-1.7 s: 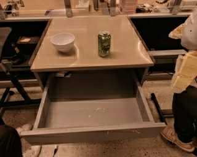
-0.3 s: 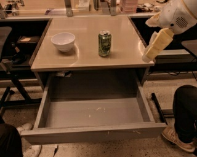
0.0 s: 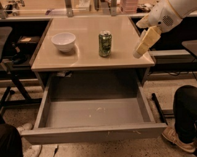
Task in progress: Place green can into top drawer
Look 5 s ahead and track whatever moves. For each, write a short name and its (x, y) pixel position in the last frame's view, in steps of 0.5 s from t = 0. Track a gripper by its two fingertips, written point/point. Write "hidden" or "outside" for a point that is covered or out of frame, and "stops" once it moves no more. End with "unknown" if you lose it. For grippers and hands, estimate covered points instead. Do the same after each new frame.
robot gripper with yellow padded fingers: (136, 55)/(137, 25) (134, 57)/(135, 26) (129, 57)/(132, 28) (123, 57)/(127, 30) (116, 57)/(122, 32) (112, 56)/(118, 32) (108, 55)/(114, 32) (103, 54)/(108, 34) (102, 51)/(106, 39) (103, 50)/(105, 40) (102, 49)/(105, 40)

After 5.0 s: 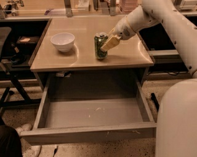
green can: (101, 46) (111, 46) (120, 47) (119, 58) (117, 66) (114, 77) (111, 83) (107, 88) (104, 94) (103, 98) (103, 102)
robot gripper with yellow padded fingers: (102, 49)/(105, 40) (111, 51)/(114, 41) (120, 52)/(124, 41) (120, 63)/(123, 52) (117, 72)/(120, 61) (114, 82)/(117, 72) (111, 88)/(114, 78) (107, 93)/(110, 83) (103, 99)/(106, 90) (102, 103)/(105, 94) (101, 106)/(105, 98)

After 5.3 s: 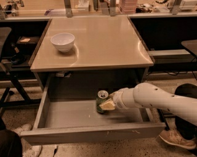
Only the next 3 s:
robot gripper with yellow padded fingers: (101, 106)/(104, 98) (101, 106)/(104, 98) (100, 108)/(108, 95) (99, 110)/(114, 91) (98, 113)/(118, 88) (98, 114)/(121, 86) (101, 120)/(127, 89)

